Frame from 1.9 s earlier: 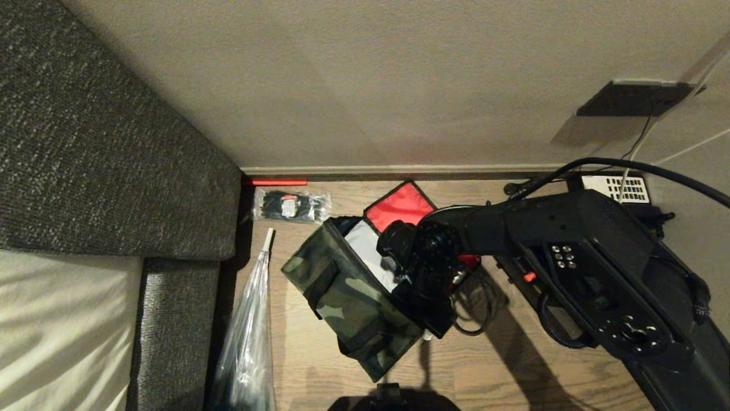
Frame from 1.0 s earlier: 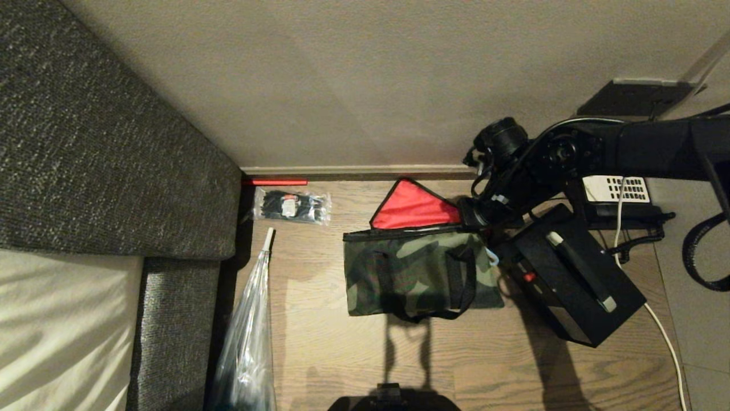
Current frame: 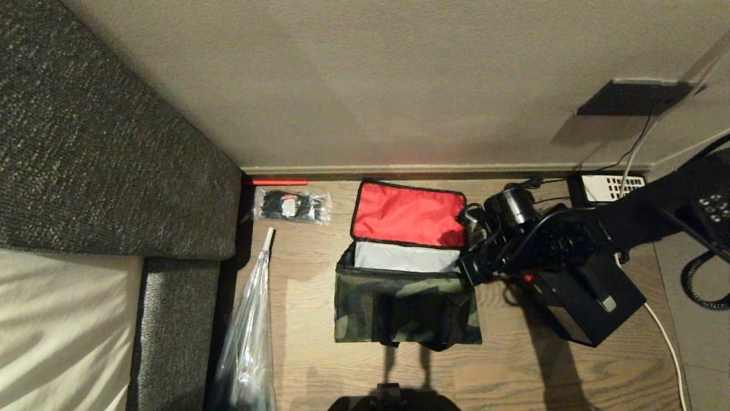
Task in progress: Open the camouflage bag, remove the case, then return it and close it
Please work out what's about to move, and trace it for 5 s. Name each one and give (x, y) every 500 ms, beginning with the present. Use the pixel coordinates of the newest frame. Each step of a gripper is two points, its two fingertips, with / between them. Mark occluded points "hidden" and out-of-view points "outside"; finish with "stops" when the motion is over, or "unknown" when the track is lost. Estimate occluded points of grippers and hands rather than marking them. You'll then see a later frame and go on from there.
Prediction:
camouflage bag with red-lined lid: (407, 274) (410, 282) (412, 292) (409, 309) (410, 315) (413, 304) (415, 304) (417, 307) stops
robot's right gripper: (458, 270)/(459, 270) (456, 289)/(458, 289) (465, 306)/(466, 305) (456, 336)/(457, 335) (450, 369)/(461, 350) (455, 346)/(476, 317) (487, 347)/(515, 313) (443, 274)/(475, 250) (422, 282)/(444, 251) (419, 285)/(439, 255) (427, 277)/(431, 271)

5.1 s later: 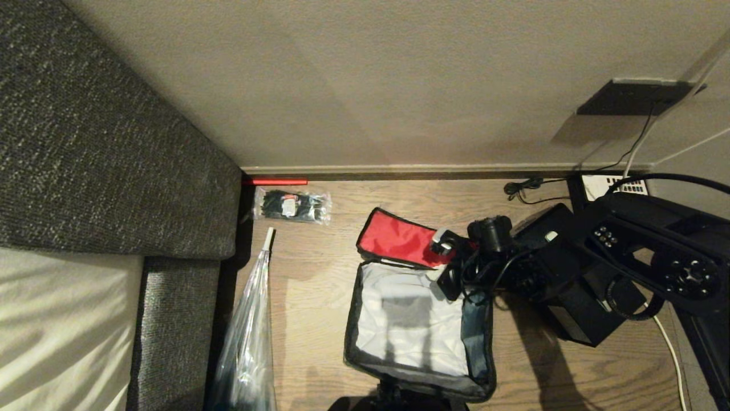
camouflage bag with red-lined lid: (421, 312) (405, 290) (390, 268) (398, 263) (413, 253) stops
robot's right gripper: (429, 272)/(430, 271) (424, 250)/(425, 249) (413, 234)/(414, 233) (427, 232)/(428, 231) (435, 218)/(436, 217) (436, 219)/(438, 215) (434, 230)/(448, 212) (450, 243)/(472, 229) (522, 284)/(523, 284) (578, 283)/(590, 276) (575, 287)/(601, 262)

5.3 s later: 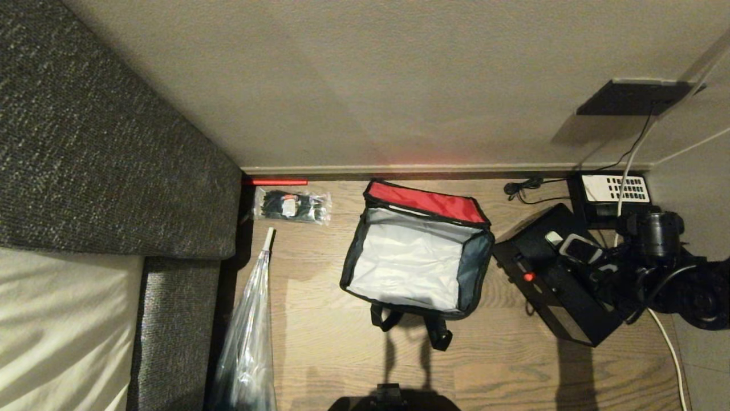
robot's right gripper: (602, 286)/(627, 249) (600, 299)/(637, 264) (577, 289)/(626, 269) (565, 267)/(611, 247) (567, 265)/(613, 245) (562, 299)/(604, 270) (557, 293)/(586, 270) (605, 300)/(606, 299) (588, 276)/(589, 276) (608, 262)/(609, 262) (565, 247)/(566, 248)

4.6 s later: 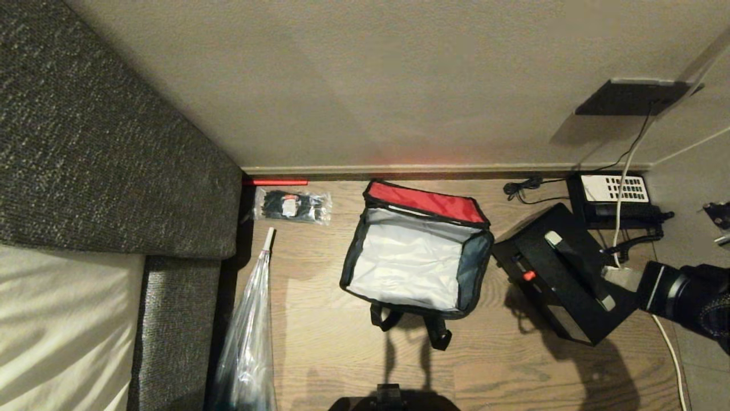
camouflage bag with red-lined lid: (417, 252) (415, 265) (412, 280) (411, 286) (410, 284) (409, 277) stops
black case with handle and red knob: (567, 275) (558, 285) (549, 296) (545, 301) (542, 298) (538, 290) stops
robot's right gripper: (605, 267)/(606, 267) (556, 242)/(557, 243) (545, 246)/(546, 247) (546, 256)/(547, 256) (548, 257)/(549, 257) (547, 268)/(548, 268) (540, 262)/(560, 256) (519, 256)/(550, 239) (542, 244)/(571, 221) (538, 257)/(571, 238) (533, 266)/(566, 250)

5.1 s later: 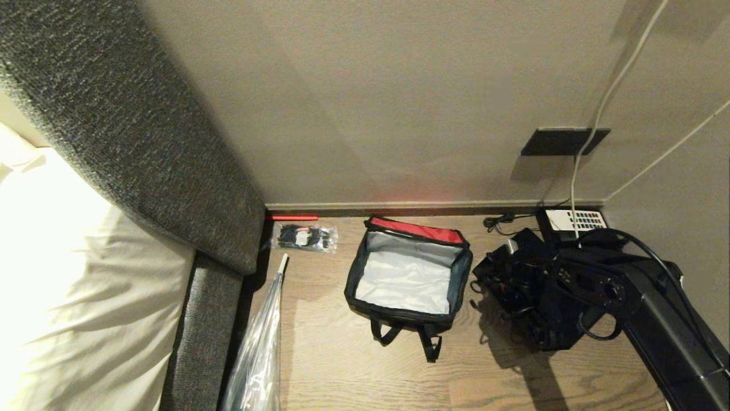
black case with handle and red knob: (537, 289) (539, 289) (540, 288) (542, 286) (545, 284) (546, 283) (546, 283) (548, 283) (551, 283) (559, 278) (566, 246)
robot's right gripper: (532, 269)/(565, 252) (536, 270)/(568, 252) (555, 263)/(589, 245) (562, 258)/(597, 239) (567, 272)/(599, 250) (563, 268)/(595, 248) (569, 262)/(601, 243) (574, 258)/(595, 245) (584, 255)/(587, 253) (596, 247)/(600, 245) (617, 209)/(621, 206)

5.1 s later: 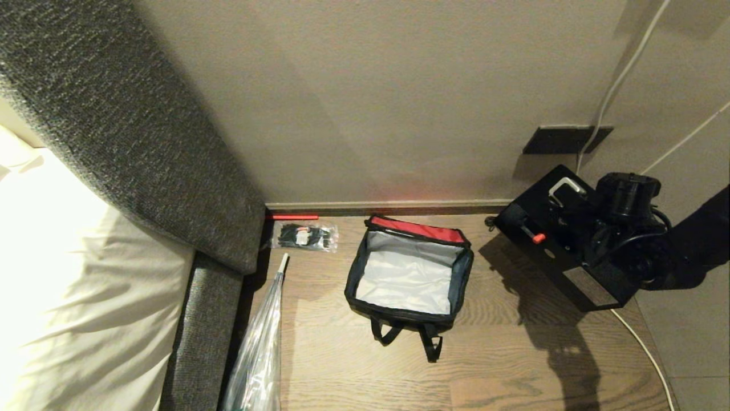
black case with handle and red knob: (568, 237) (531, 222) (486, 225) (441, 228) (420, 240) (408, 255) (416, 266) (427, 269) (431, 276) (426, 279) (413, 274)
robot's right gripper: (608, 200)/(612, 196) (561, 175)/(565, 170) (499, 178)/(504, 174) (451, 188)/(455, 183) (416, 197)/(421, 192) (402, 222)/(406, 216) (410, 235)/(414, 229) (423, 231)/(426, 225) (422, 244)/(425, 238) (417, 251)/(420, 245) (404, 241)/(407, 235)

